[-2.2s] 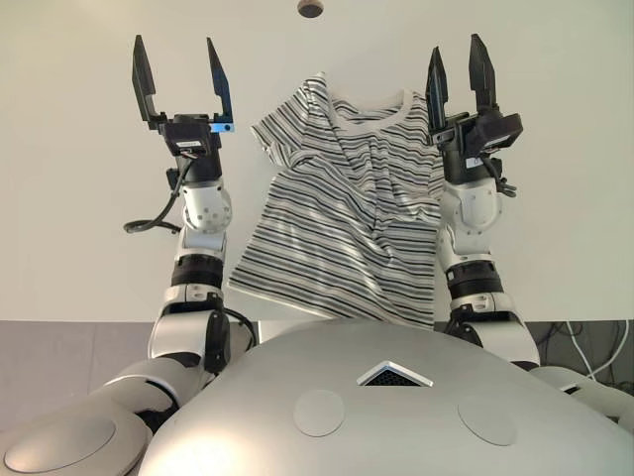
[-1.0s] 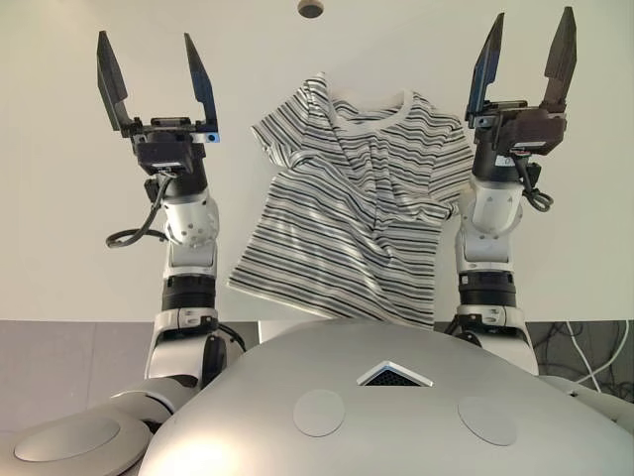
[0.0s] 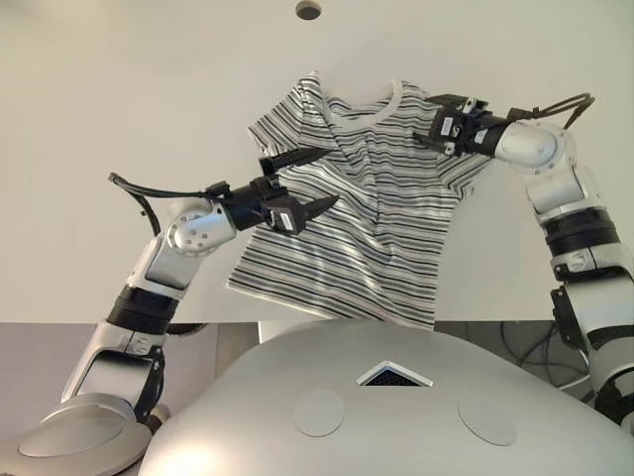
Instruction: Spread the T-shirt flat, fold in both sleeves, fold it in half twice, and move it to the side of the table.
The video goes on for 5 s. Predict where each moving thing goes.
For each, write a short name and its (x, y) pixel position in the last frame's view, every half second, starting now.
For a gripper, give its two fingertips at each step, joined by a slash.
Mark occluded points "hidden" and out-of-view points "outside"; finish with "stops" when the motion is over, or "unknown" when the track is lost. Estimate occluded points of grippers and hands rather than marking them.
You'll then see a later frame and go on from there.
striped T-shirt: (352, 199) (349, 195) (347, 190) (346, 186) (346, 186) (346, 186) (346, 186) (346, 186) (347, 186) (350, 189) (353, 191)
left gripper: (333, 150)/(340, 195) (322, 178)/(325, 219) (310, 207)/(310, 243) (257, 116)/(291, 165) (161, 112)/(195, 111) (200, 140)/(227, 135) (218, 134)/(235, 132) (222, 124)/(234, 122) (222, 110)/(231, 108) (266, 75)/(278, 77) (249, 24)/(274, 26)
right gripper: (413, 134)/(425, 99) (450, 90)/(474, 54) (487, 46)/(523, 9) (510, 81)/(552, 50) (543, 95)/(588, 71) (533, 103)/(578, 79) (526, 105)/(572, 80) (516, 106)/(560, 82) (504, 108)/(547, 83) (498, 127)/(534, 112) (482, 140)/(509, 137)

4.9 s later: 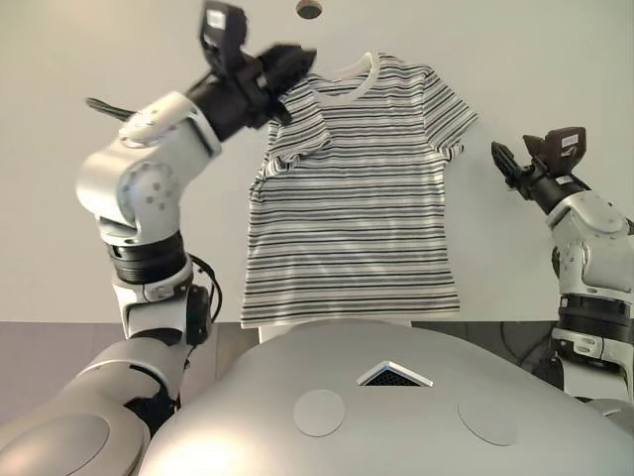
left gripper: (301, 48)/(316, 52) (213, 11)/(244, 15) (242, 29)/(263, 39) (248, 32)/(268, 42) (255, 37)/(275, 47) (258, 66)/(275, 77) (251, 157)/(261, 170) (247, 235)/(249, 249) (254, 258)/(251, 272) (261, 281)/(253, 294) (267, 296)/(258, 306)
right gripper: (492, 142)/(523, 136) (466, 127)/(487, 129) (457, 110)/(474, 113) (464, 116)/(471, 117) (444, 102)/(452, 101) (412, 117)/(421, 113) (454, 180)/(463, 169) (485, 236)/(493, 220) (474, 266)/(476, 247) (463, 296)/(458, 274) (455, 312)/(445, 291)

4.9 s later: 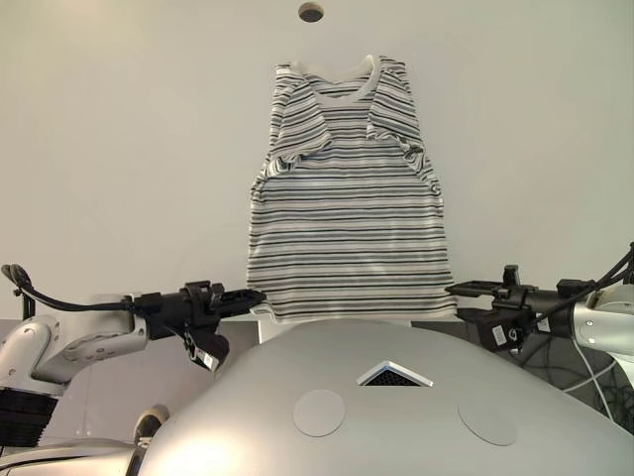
striped T-shirt: (348, 198) (348, 198) (347, 201) (343, 197) (345, 139) (344, 142) (343, 142) (385, 152) (489, 179) (423, 180) (350, 175)
left gripper: (266, 296)/(257, 306) (266, 291)/(258, 300) (256, 272)/(242, 286) (232, 237)/(217, 254) (230, 86)/(229, 105) (233, 74)/(245, 103) (204, 8)/(255, 23) (223, 0)/(293, 6) (216, 0)/(276, 19) (214, 0)/(267, 21) (235, 40)/(275, 61)
right gripper: (455, 313)/(445, 289) (456, 305)/(447, 296) (467, 295)/(452, 283) (487, 241)/(472, 225) (463, 75)/(461, 59) (424, 80)/(439, 59) (421, 85)/(441, 59) (433, 161)/(438, 132) (524, 188)/(531, 168) (409, 193)/(413, 166) (329, 201)/(332, 167)

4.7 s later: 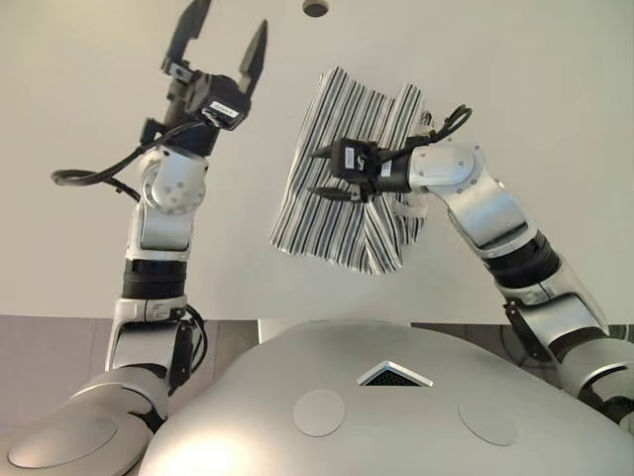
striped T-shirt: (352, 174) (348, 176) (345, 179) (342, 181) (341, 182) (339, 183) (339, 183) (336, 184) (331, 185) stops
left gripper: (214, 0)/(266, 19) (249, 67)/(282, 89) (284, 134)/(298, 160) (299, 181)/(300, 207) (282, 197)/(279, 220) (266, 214)/(258, 232) (268, 224)/(255, 237) (269, 232)/(258, 240) (265, 237)/(254, 245) (263, 238)/(252, 247) (265, 242)/(253, 251)
right gripper: (307, 189)/(310, 155) (343, 208)/(346, 175) (379, 227)/(382, 194) (397, 245)/(400, 212) (389, 261)/(389, 228) (382, 277)/(378, 243) (377, 282)/(372, 248) (373, 279)/(365, 246) (374, 273)/(363, 242) (389, 268)/(381, 238) (377, 264)/(365, 240)

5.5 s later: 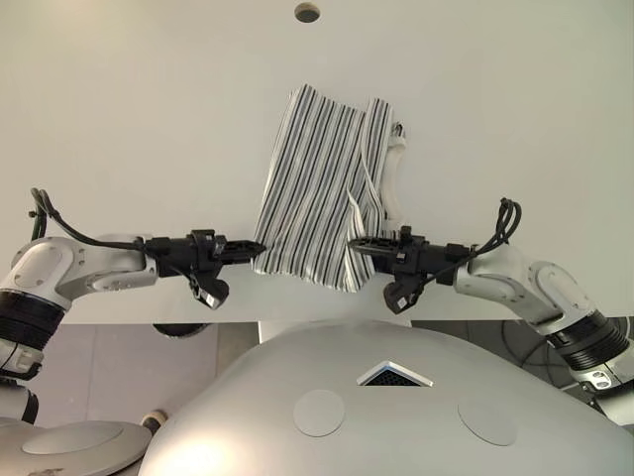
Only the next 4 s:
striped T-shirt: (329, 188) (336, 190) (349, 194) (358, 189) (359, 173) (358, 156) (356, 152) (356, 153) (497, 116)
left gripper: (266, 247)/(255, 256) (276, 257)/(265, 267) (288, 240)/(276, 254) (290, 193)/(282, 209) (285, 147)/(283, 160) (281, 124)/(290, 141) (267, 66)/(289, 87) (213, 10)/(255, 15) (189, 0)/(236, 8)
right gripper: (365, 261)/(348, 243) (383, 258)/(369, 247) (414, 243)/(399, 228) (422, 208)/(409, 192) (408, 161)/(402, 147) (403, 122)/(409, 105) (402, 100)/(414, 83) (351, 138)/(357, 120) (493, 117)/(497, 103)

